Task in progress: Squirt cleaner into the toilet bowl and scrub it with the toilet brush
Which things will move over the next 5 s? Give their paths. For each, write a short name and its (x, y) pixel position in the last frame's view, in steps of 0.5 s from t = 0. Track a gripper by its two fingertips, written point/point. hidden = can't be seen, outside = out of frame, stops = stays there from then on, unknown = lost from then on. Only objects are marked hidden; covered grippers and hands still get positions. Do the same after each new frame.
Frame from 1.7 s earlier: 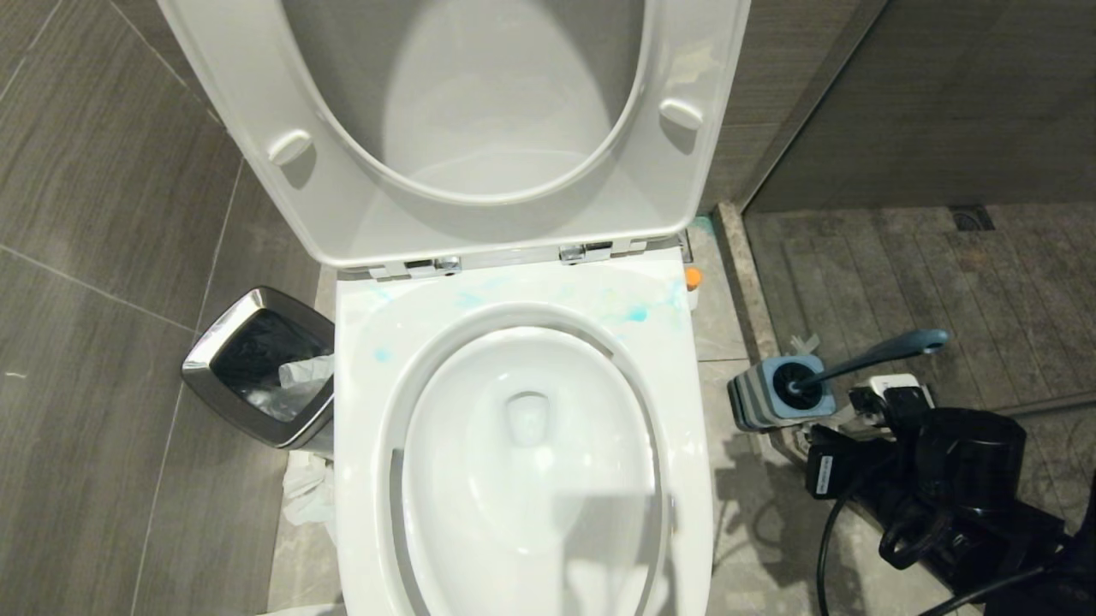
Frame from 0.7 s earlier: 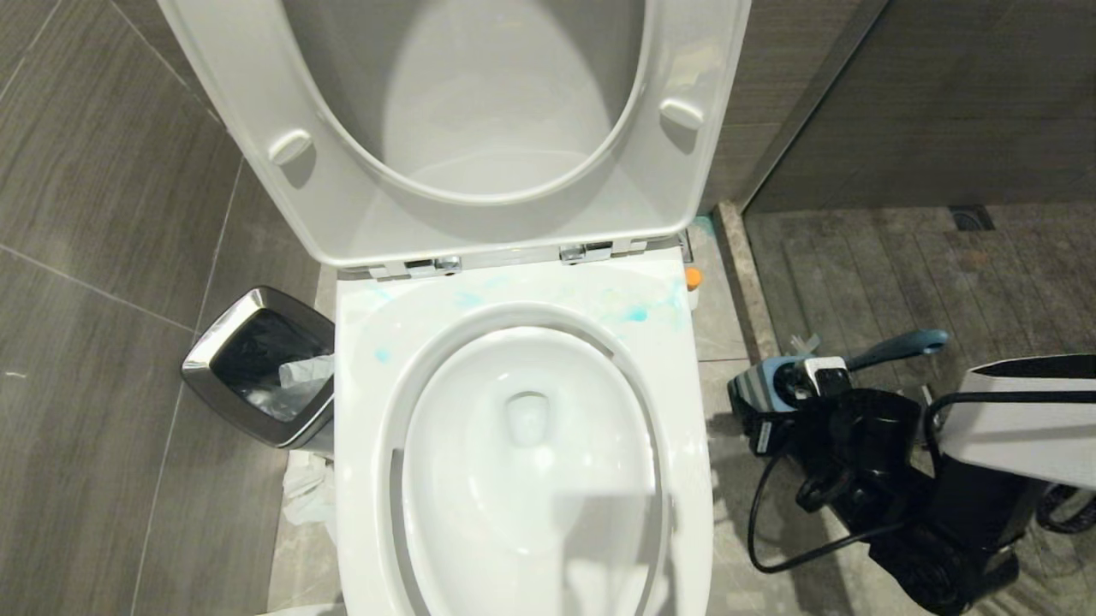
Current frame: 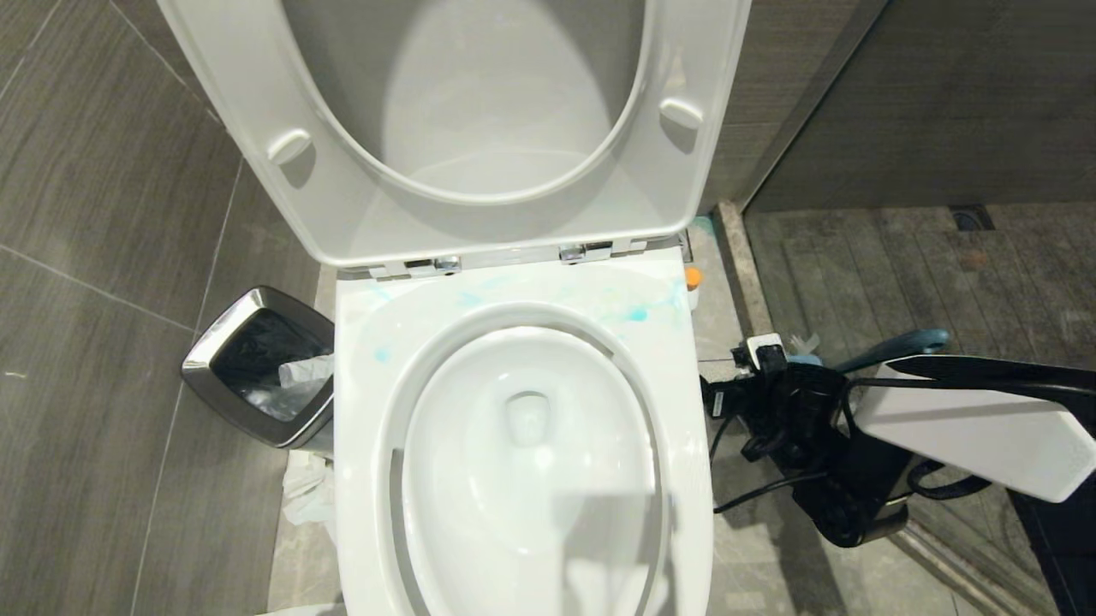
white cleaner bottle with orange cap: (671, 322) (671, 322) (671, 322) (671, 322) (671, 322) (671, 322) (670, 322) (674, 335) (678, 349) (678, 356) (678, 358)
robot's right gripper: (691, 369)/(751, 360) (673, 350)/(732, 338) (667, 328)/(726, 318) (655, 325)/(712, 311) (650, 318)/(705, 302) (658, 310)/(692, 300) (662, 311)/(688, 303) (671, 332)/(697, 323) (675, 341)/(701, 333) (662, 351)/(703, 338) (669, 389)/(720, 373)

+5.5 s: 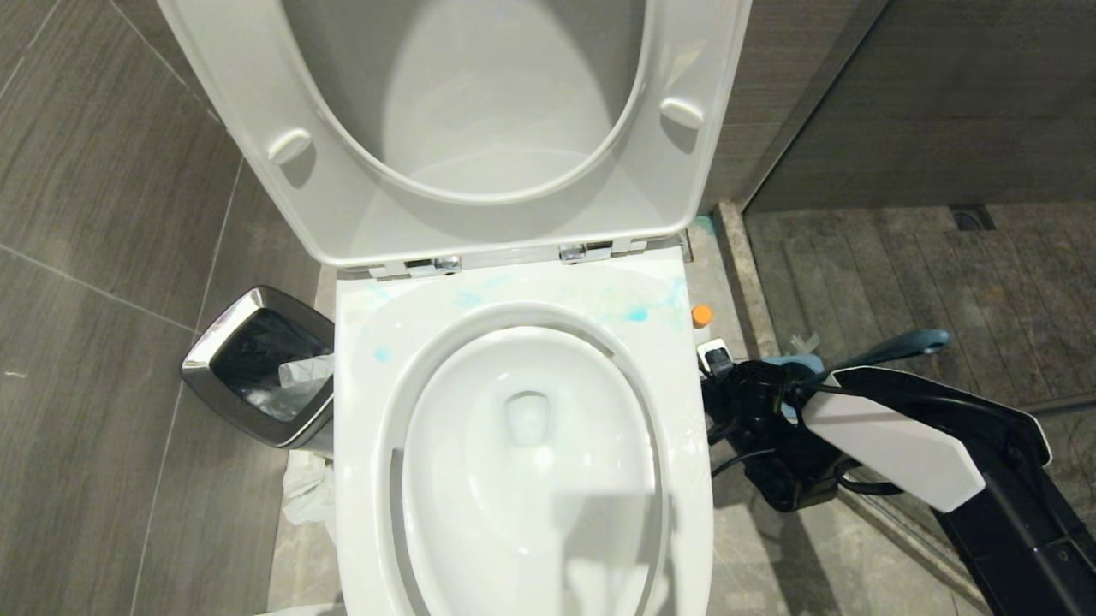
white cleaner bottle with orange cap: (678, 358) (678, 358) (678, 358) (678, 358) (677, 356) (673, 351) (673, 340) (719, 317) (800, 278) (899, 242) (944, 218)
robot's right gripper: (664, 375)/(718, 359) (654, 362)/(705, 339) (650, 361)/(700, 336) (648, 351)/(698, 325) (653, 347)/(692, 327) (660, 338)/(685, 325) (666, 330)/(692, 318) (708, 317)/(737, 306) (781, 279)/(820, 268) (864, 238)/(914, 222) (936, 219)/(999, 198)

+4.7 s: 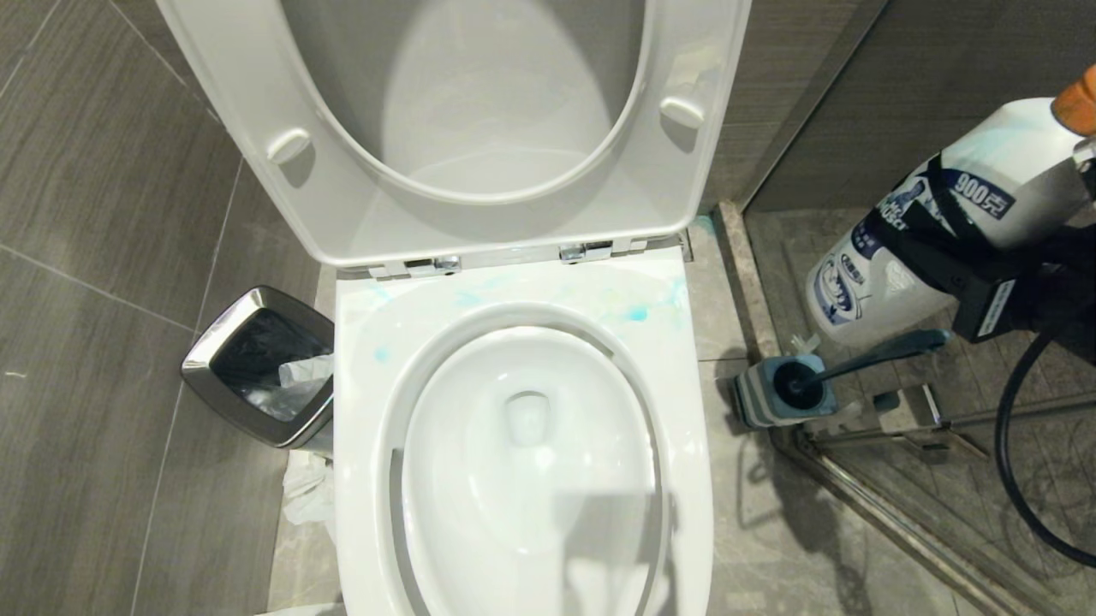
white cleaner bottle with orange cap: (947, 226) (941, 212) (917, 204) (851, 188) (760, 183) (685, 195) (655, 206) (644, 212) (629, 215) (604, 208) (593, 211)
robot's right gripper: (910, 231)/(967, 212) (919, 223)/(983, 201) (877, 231)/(940, 204) (819, 209)/(876, 182) (739, 220)/(783, 182) (676, 216)/(701, 166) (657, 231)/(665, 181) (654, 232)/(644, 186) (654, 224)/(633, 183) (638, 198)/(609, 162) (631, 198)/(601, 166)

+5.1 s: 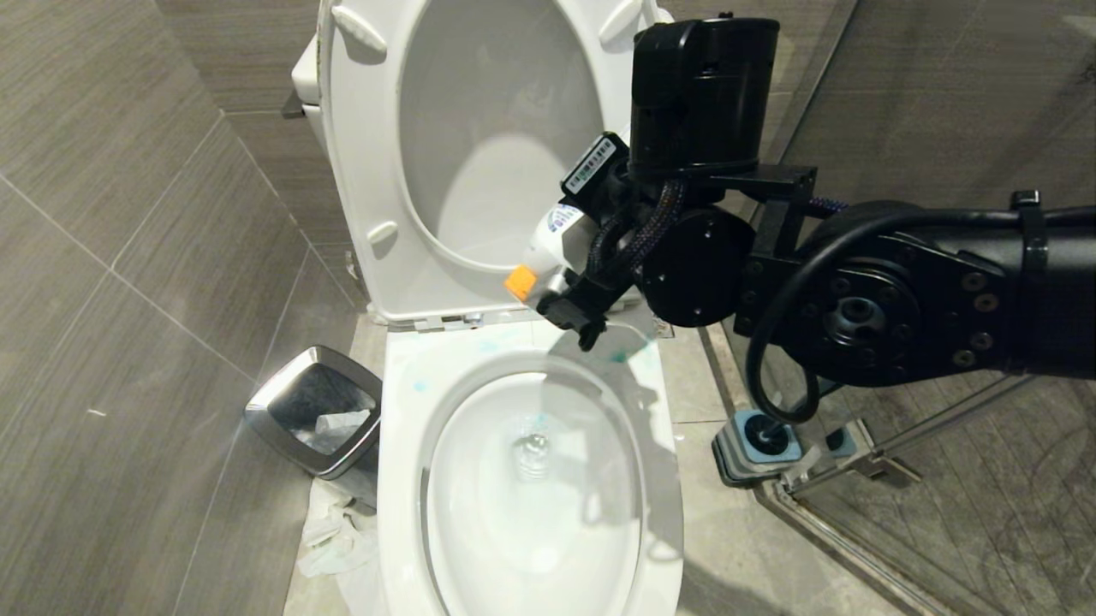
white cleaner bottle with orange cap: (591, 212) (587, 207) (594, 203) (646, 189) (691, 194) (713, 195) (751, 174) (796, 148) (840, 166) (870, 187) (858, 211)
robot's right gripper: (630, 199)/(600, 167) (624, 200)/(596, 165) (628, 200)/(600, 164) (671, 200)/(649, 156) (701, 212)/(697, 159) (706, 208)/(727, 153) (726, 181)/(763, 127) (776, 160)/(824, 116) (825, 167)/(876, 141) (861, 194)/(906, 183) (837, 211)/(875, 204)

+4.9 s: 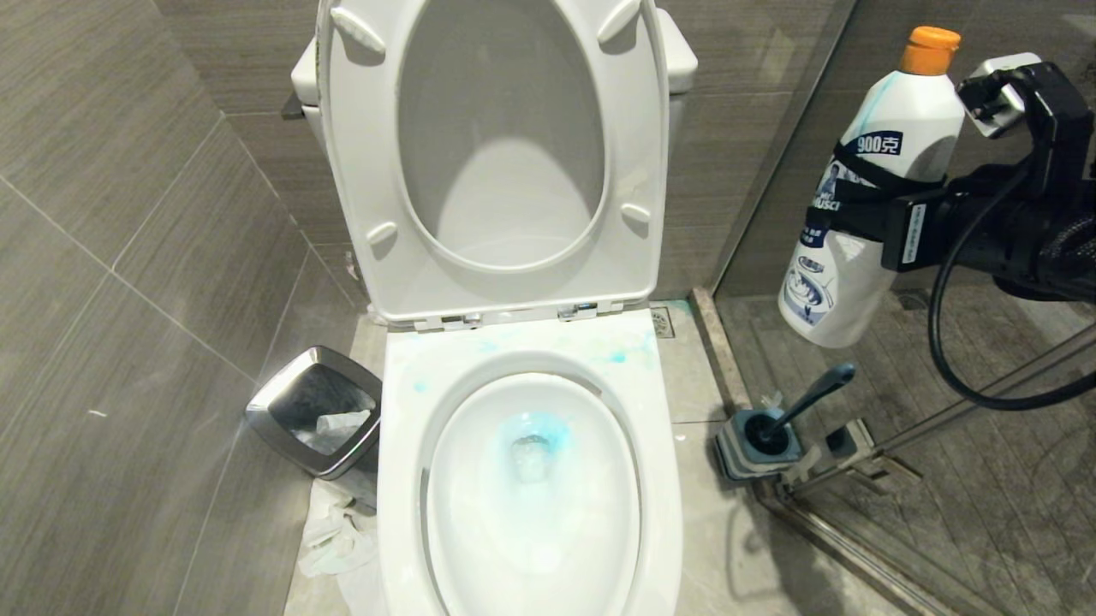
white cleaner bottle with orange cap: (870, 205) (826, 227) (783, 249) (746, 263) (725, 261) (710, 259) (709, 257) hidden hidden (718, 294) hidden
robot's right gripper: (848, 205)/(887, 197) (801, 227)/(835, 220) (761, 241)/(792, 235) (734, 258)/(762, 251) (716, 267)/(743, 259) (707, 265)/(732, 257) (699, 256)/(724, 248) (689, 244)/(714, 236) (669, 249)/(714, 234) (673, 290)/(730, 269) (688, 303)/(753, 281)

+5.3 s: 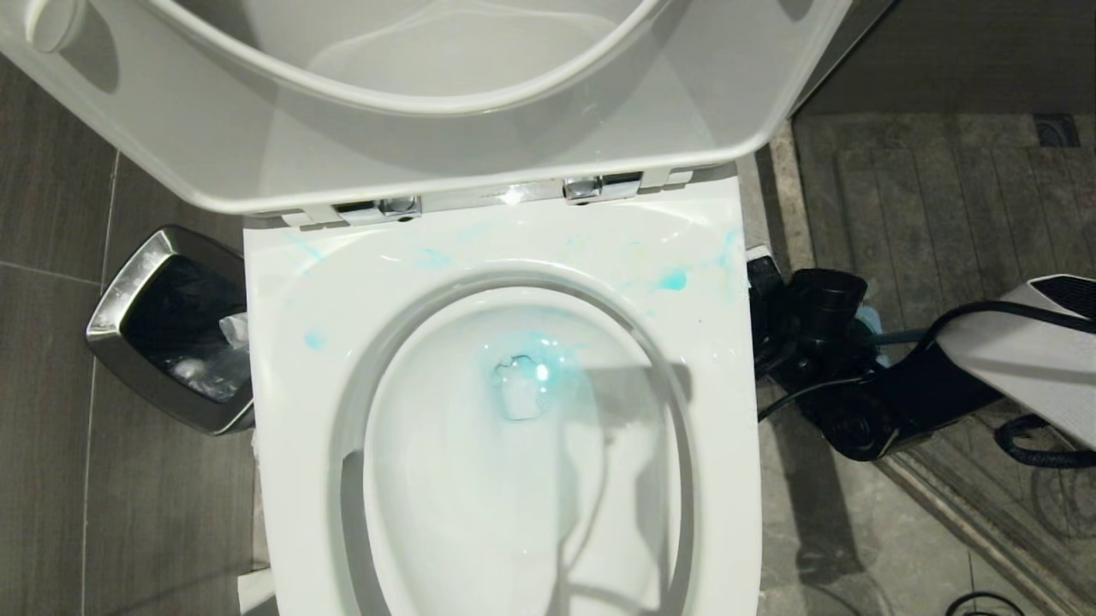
robot's right gripper: (678, 307)/(744, 286) (643, 292)/(708, 279) (649, 284)/(716, 269) (669, 284)/(738, 269) (700, 282)/(772, 267) (683, 298)/(754, 281) (658, 289)/(727, 275) (656, 272)/(726, 256) (674, 278)/(745, 258) (694, 278)/(766, 257) (673, 292)/(742, 270)

